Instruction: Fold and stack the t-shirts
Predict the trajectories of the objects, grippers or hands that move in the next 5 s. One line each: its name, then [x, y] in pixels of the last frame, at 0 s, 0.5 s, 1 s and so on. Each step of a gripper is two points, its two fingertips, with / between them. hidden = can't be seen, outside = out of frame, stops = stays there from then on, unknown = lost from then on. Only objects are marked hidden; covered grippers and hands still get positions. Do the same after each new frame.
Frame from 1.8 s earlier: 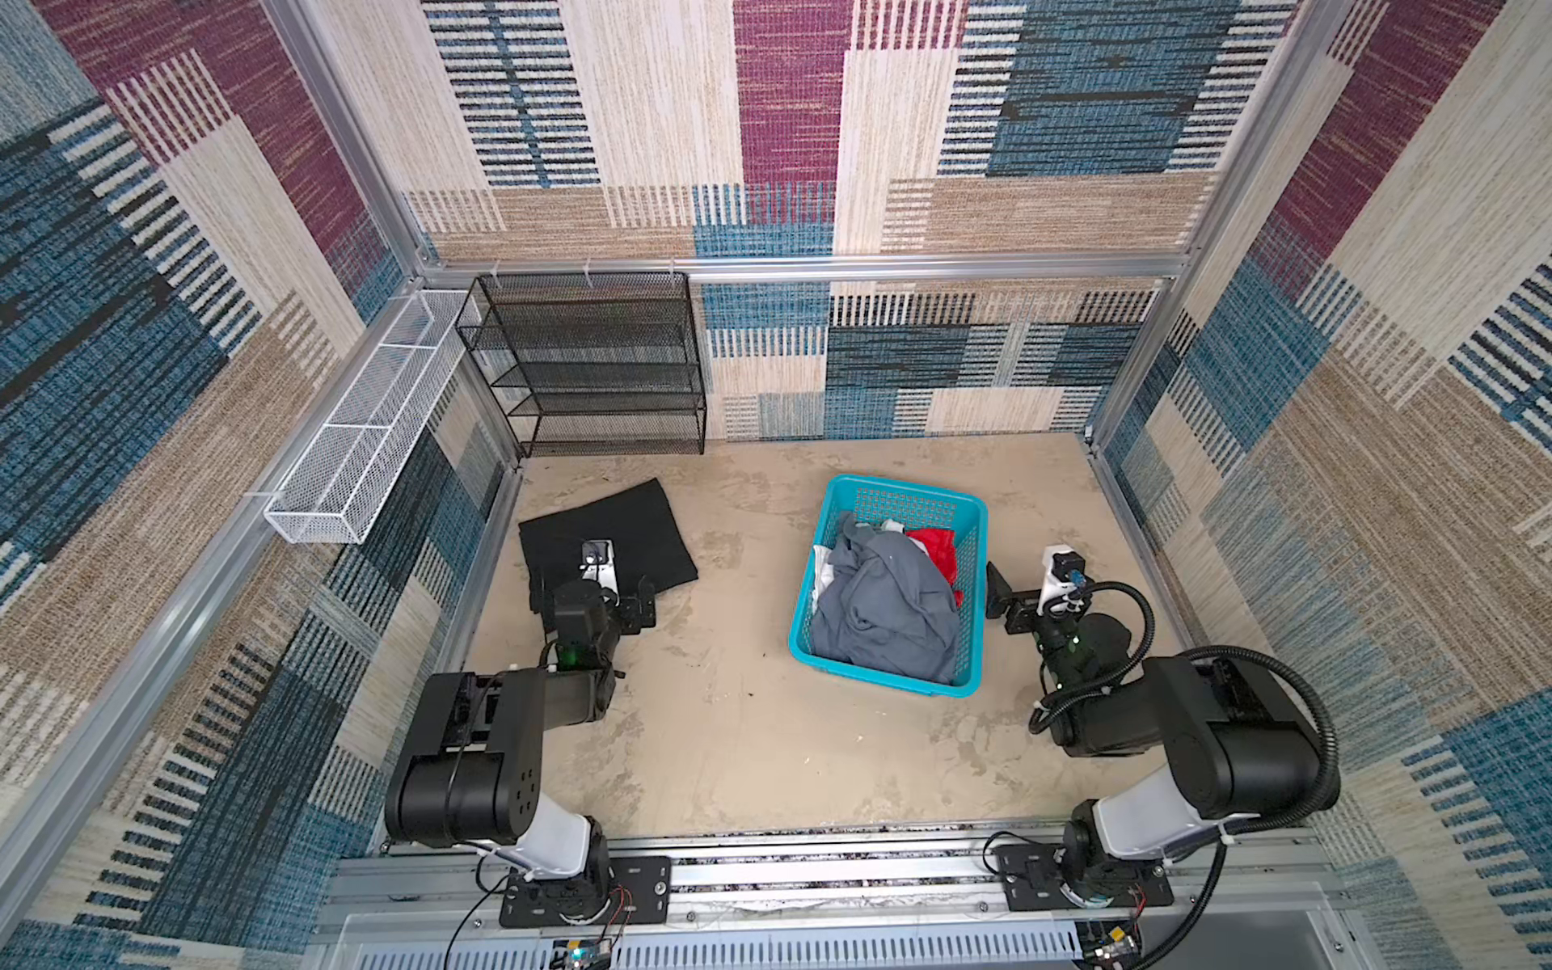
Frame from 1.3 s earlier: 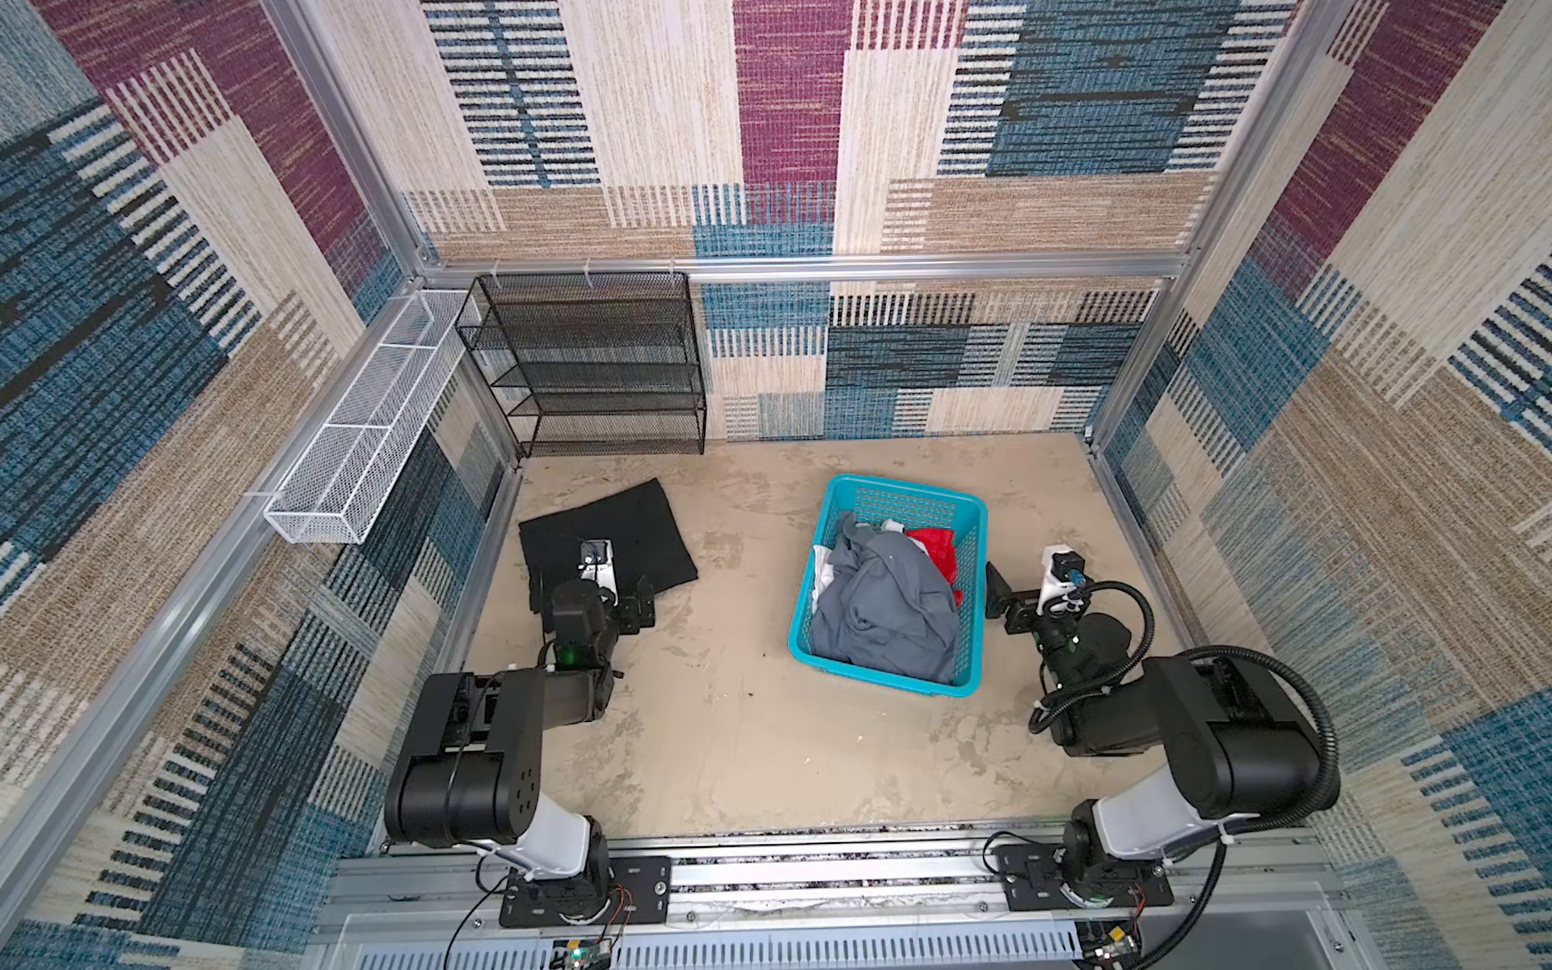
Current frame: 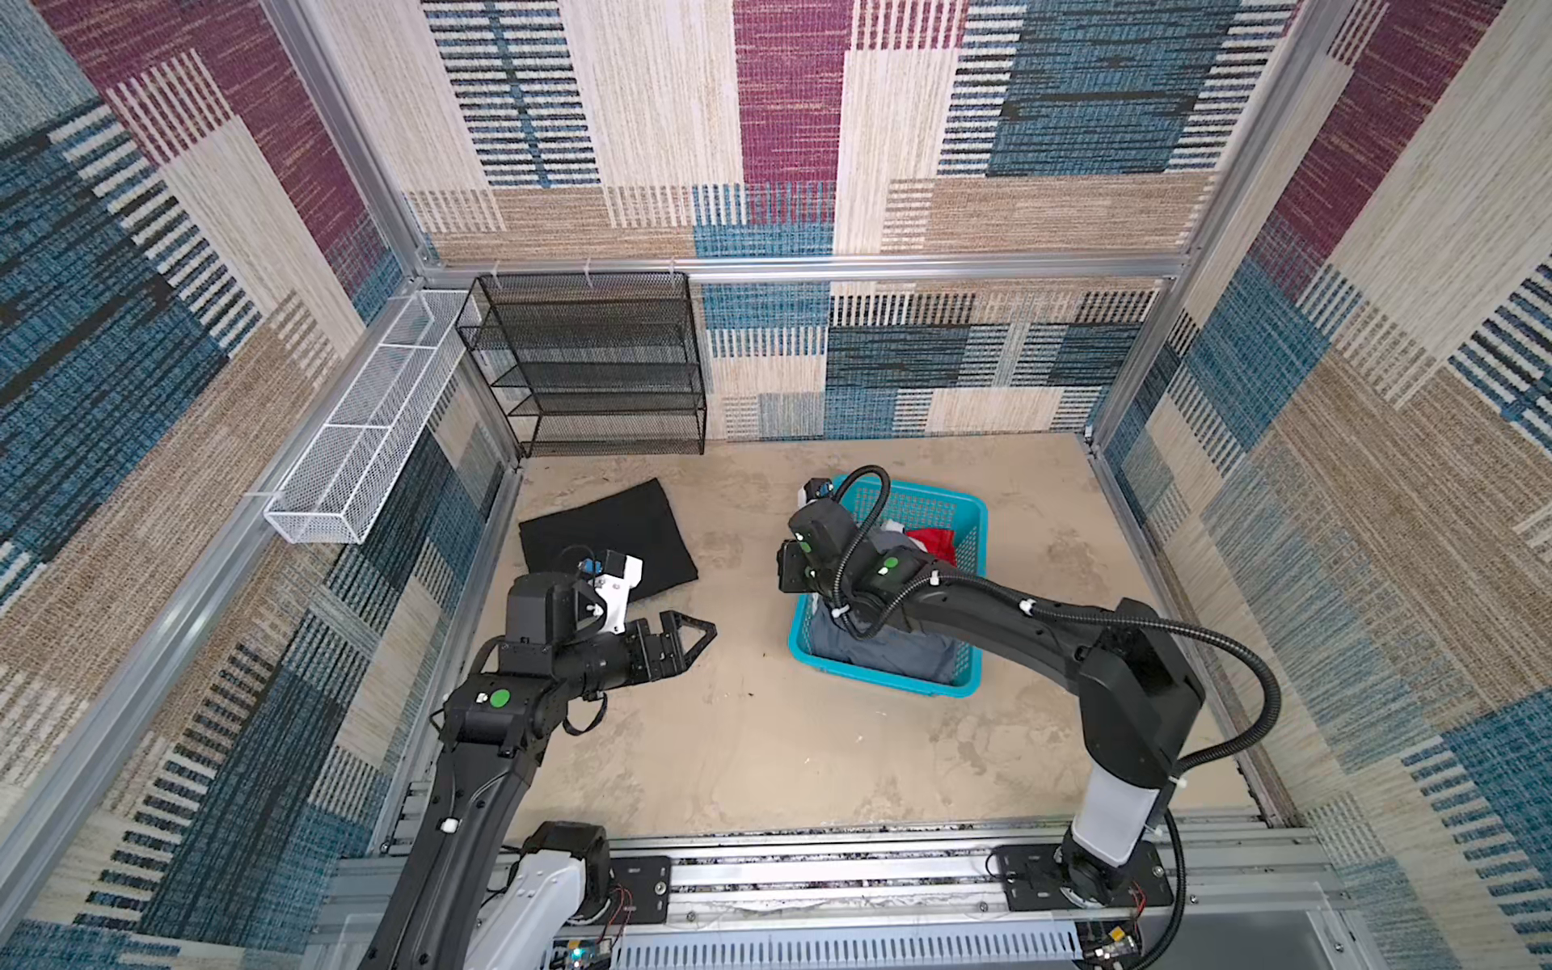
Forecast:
teal laundry basket: [892, 584] [896, 571] [899, 558] [997, 551] [1082, 547] [1105, 547] stops
gray t-shirt: [885, 606] [892, 591] [898, 575] [997, 568] [1082, 564] [1105, 563] [1107, 563] [1053, 514] [970, 434] [887, 353] [824, 484]
left gripper: [715, 628]/[715, 633] [718, 631]/[718, 636] [720, 635]/[720, 640] [787, 610]/[787, 615] [845, 588]/[845, 593] [855, 584]/[855, 589] [849, 589]/[849, 594] [836, 587]/[836, 593] [816, 579]/[814, 587] [795, 571]/[792, 581] [763, 612]/[762, 629]
right gripper: [791, 565]/[798, 589] [799, 569]/[808, 590] [808, 574]/[818, 591] [907, 573]/[917, 590] [991, 569]/[1001, 586] [1010, 564]/[1019, 582] [1029, 535]/[1038, 553] [1021, 447]/[1027, 462] [977, 346]/[980, 359] [933, 246]/[933, 256] [882, 424]/[885, 447]

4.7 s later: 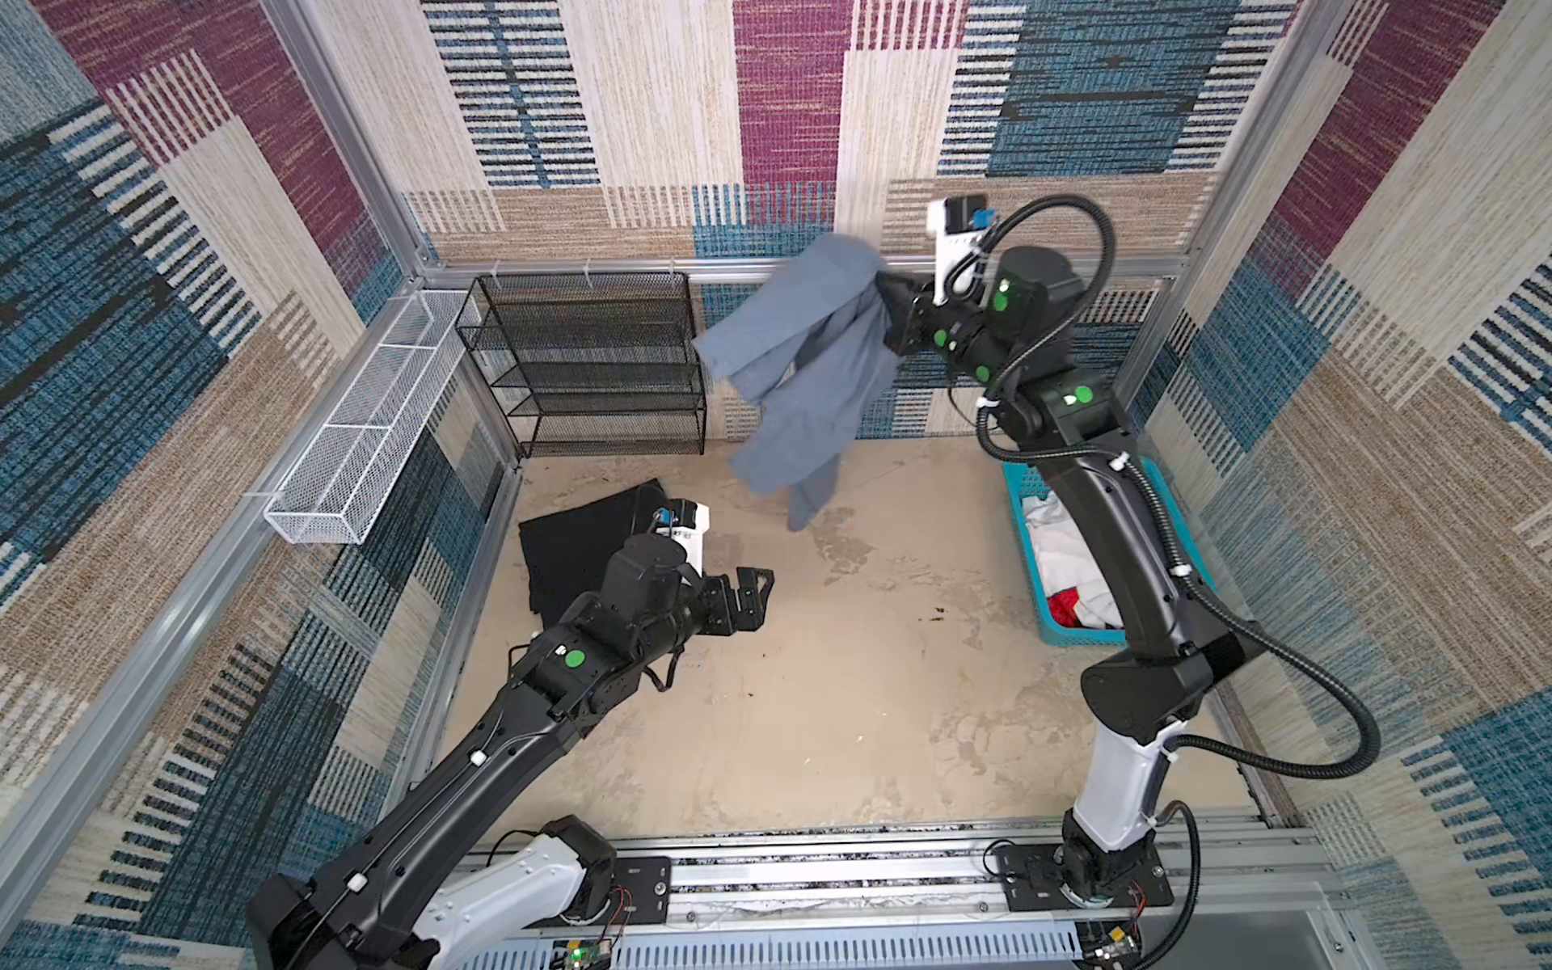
gray t-shirt: [803, 369] [839, 560] [839, 560] [839, 560] [839, 560] [839, 560] [839, 560] [852, 555] [866, 539] [806, 571] [791, 580]
left gripper: [774, 572]/[771, 582] [757, 638]/[757, 660] [844, 604]/[841, 630] [880, 575]/[871, 601] [876, 569]/[862, 595] [871, 576]/[863, 589] [868, 577]/[863, 584] [899, 520]/[896, 527] [876, 438]/[874, 447] [713, 521]/[709, 529] [680, 553]/[671, 566]
right gripper: [880, 279]/[880, 289] [883, 521]/[888, 553] [929, 575]/[929, 606] [951, 592]/[951, 623] [947, 602]/[949, 633] [946, 607]/[948, 635] [946, 614]/[948, 631] [962, 602]/[963, 612] [979, 583]/[979, 593] [949, 593]/[957, 616] [898, 581]/[910, 606]

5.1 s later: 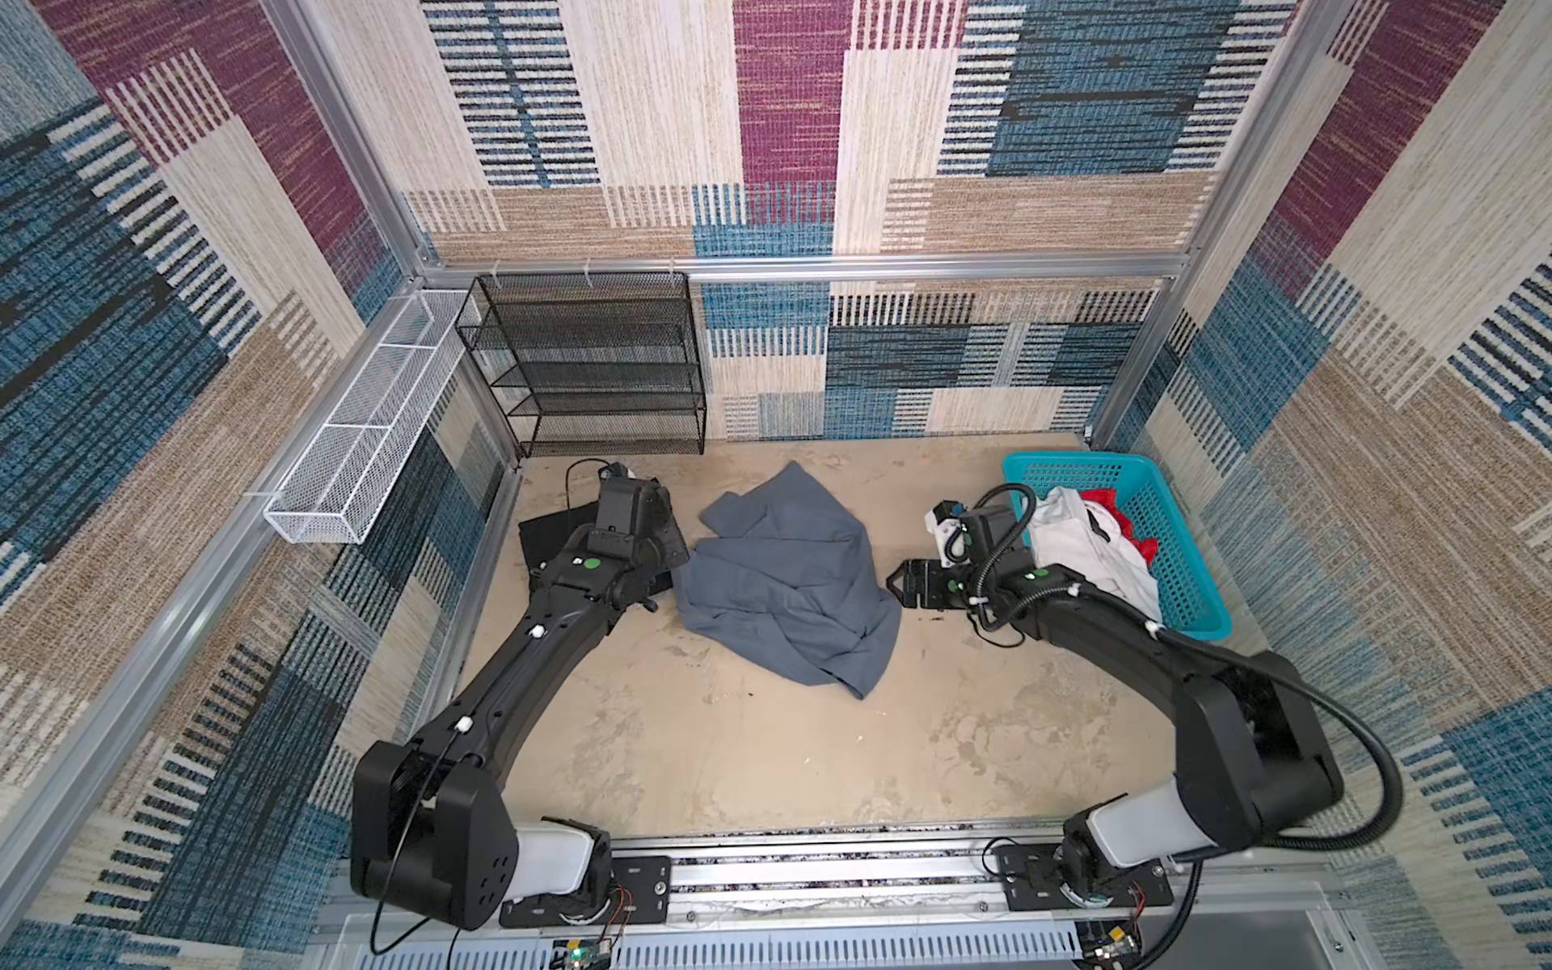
gray t-shirt: [791, 580] [791, 580] [814, 606] [849, 647] [838, 661] [820, 667] stops
left gripper: [681, 555]/[672, 570] [667, 582]/[664, 592] [674, 581]/[671, 591] [684, 580]/[682, 590] [656, 598]/[652, 610] [627, 615]/[622, 631] [633, 614]/[627, 632] [633, 618]/[630, 628] stops
right gripper: [888, 577]/[900, 601] [849, 509]/[854, 533] [884, 546]/[890, 563] [937, 594]/[945, 611] [941, 575]/[946, 595] [931, 544]/[933, 568] [919, 540]/[921, 559] [918, 546]/[920, 553] [922, 524]/[925, 534] [923, 489]/[927, 509] [919, 535]/[922, 557]

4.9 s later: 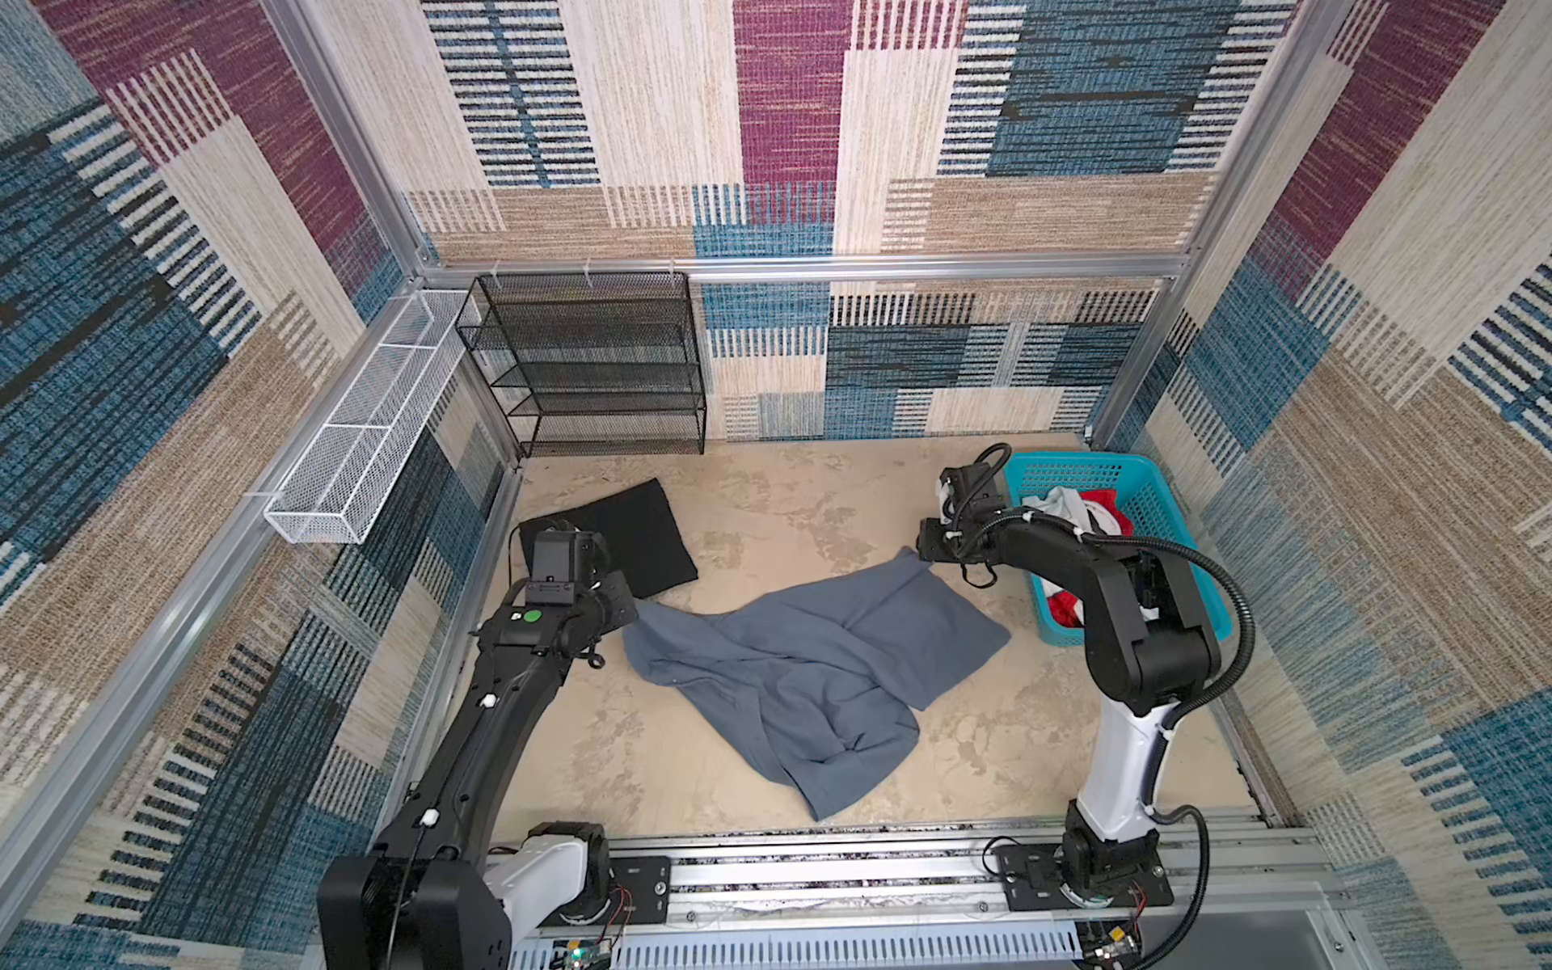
gray t-shirt: [820, 667] [820, 667] [823, 661] [832, 648] [799, 579] [798, 469] [779, 493] [775, 575] [795, 642] [757, 487] [722, 528]
left gripper: [630, 606]/[628, 616] [634, 609]/[631, 619] [634, 608]/[632, 618] [631, 600]/[629, 610] [590, 502]/[587, 512] [461, 398]/[455, 404] [317, 299]/[308, 304] [376, 307]/[368, 313] [612, 462]/[609, 471] [452, 358]/[444, 362] [158, 315]/[142, 314]
right gripper: [919, 533]/[922, 558] [919, 543]/[922, 556] [925, 533]/[928, 541] [940, 497]/[943, 504] [990, 397]/[992, 404] [1132, 249]/[1130, 259] [1218, 210]/[1214, 220] [1165, 295]/[1162, 305] [1005, 462]/[1004, 472] [1097, 352]/[1093, 361] [1268, 256]/[1260, 266]

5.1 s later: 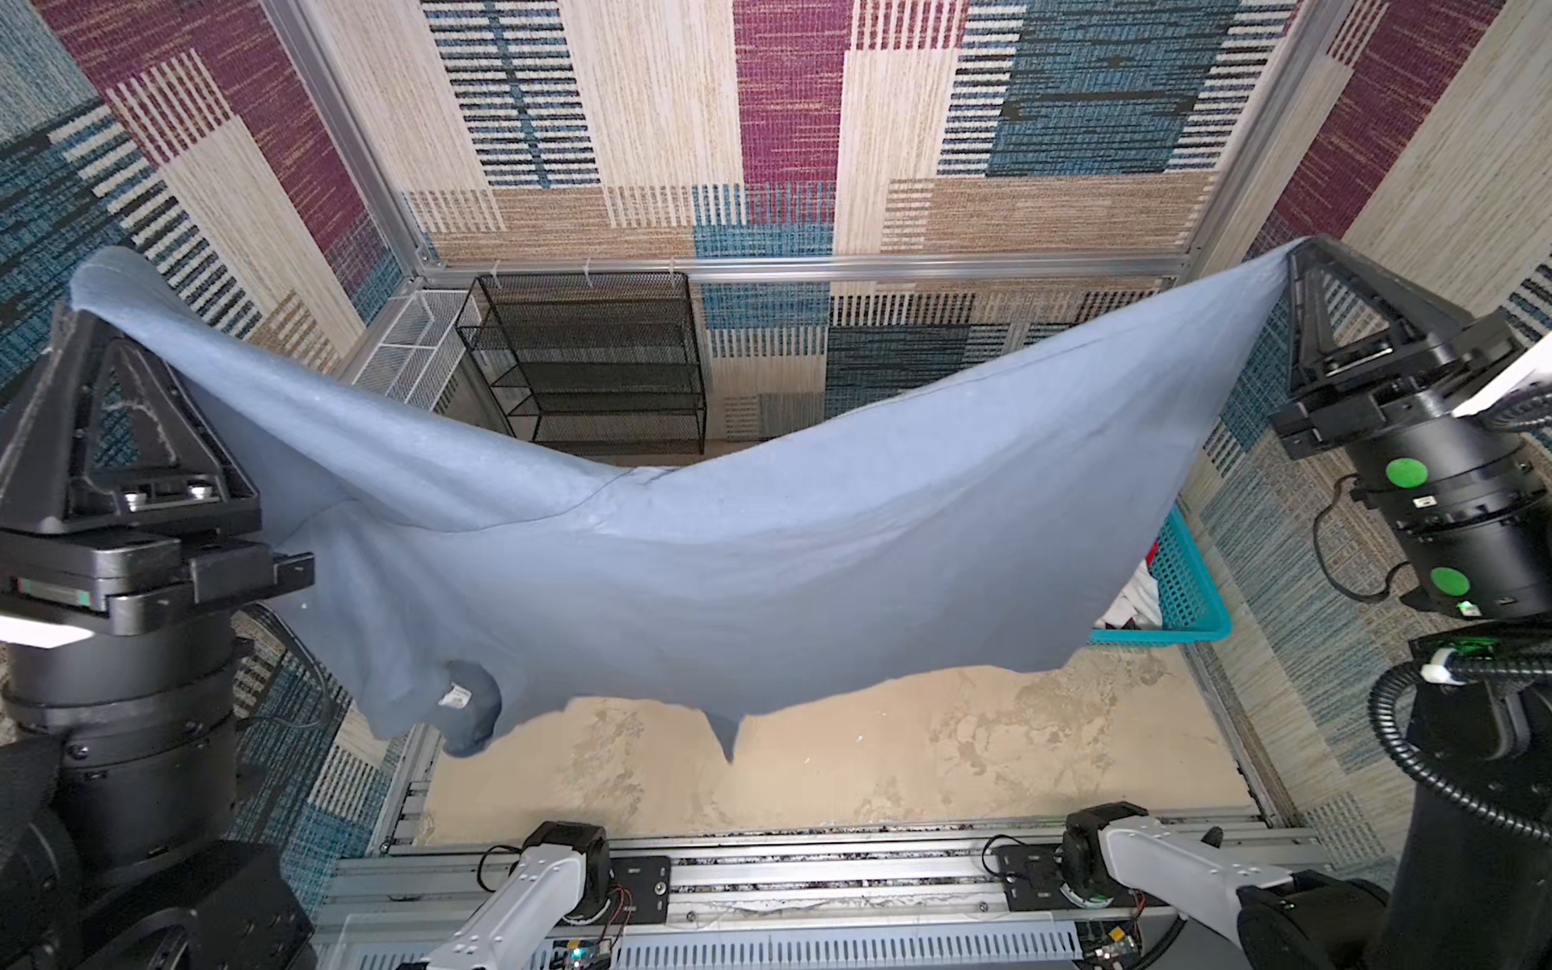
gray t-shirt: [715, 548] [755, 605] [795, 661] [810, 671] [829, 653] [827, 655] [827, 656] [825, 661] [827, 674] stops
left gripper: [95, 313]/[78, 310] [351, 383]/[340, 384] [608, 454]/[602, 458] [701, 459]/[697, 463] [738, 434]/[720, 437] [732, 463]/[670, 464] [726, 587]/[709, 614] [709, 635]/[688, 662] [711, 613]/[690, 637] [736, 553]/[719, 575] [737, 556]/[717, 576]
right gripper: [1305, 240]/[1295, 250] [1159, 350]/[1154, 360] [1014, 461]/[1012, 470] [961, 467]/[961, 476] [945, 443]/[946, 457] [929, 451]/[931, 482] [912, 572]/[912, 601] [928, 607]/[926, 638] [923, 593]/[920, 624] [900, 566]/[897, 595] [899, 574]/[897, 603]

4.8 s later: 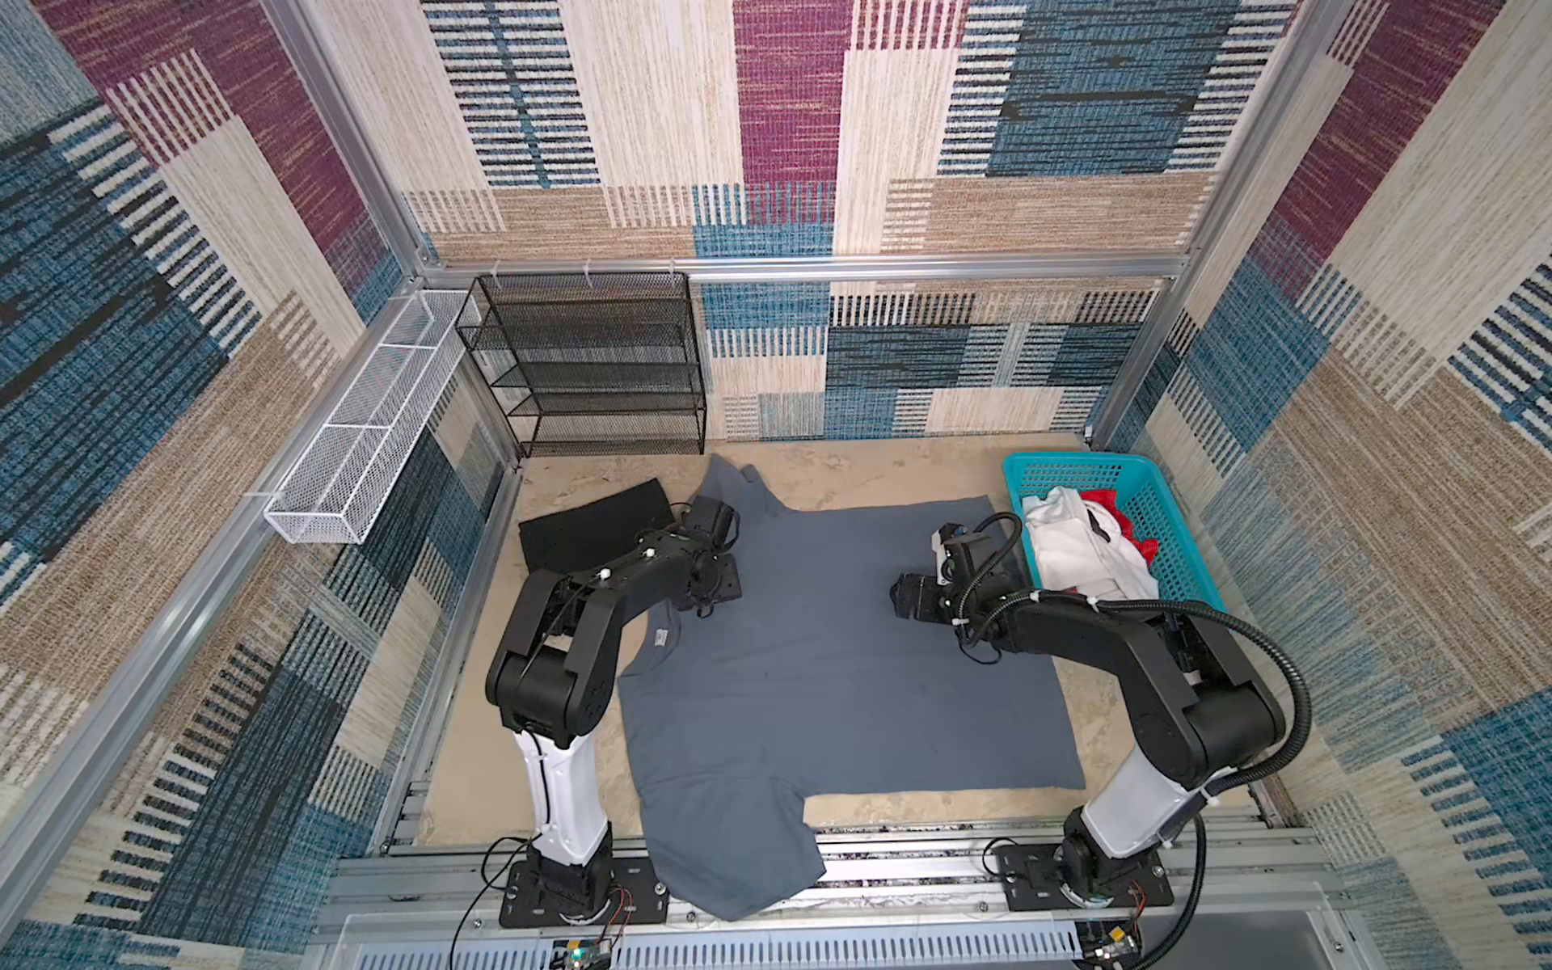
left gripper: [737, 575]/[720, 597] [736, 528]/[712, 546] [734, 488]/[704, 503] [727, 494]/[704, 507] [721, 494]/[709, 503] [684, 496]/[677, 503] [662, 490]/[655, 497] [661, 486]/[654, 493] [664, 468]/[656, 475] [662, 453]/[654, 460] [658, 478]/[651, 486]
right gripper: [900, 582]/[897, 611] [897, 561]/[896, 590] [894, 544]/[894, 574] [891, 550]/[892, 576] [902, 548]/[903, 563] [931, 524]/[931, 533] [928, 495]/[928, 504] [922, 482]/[922, 492] [934, 461]/[934, 471] [953, 444]/[953, 453] [975, 459]/[975, 469]

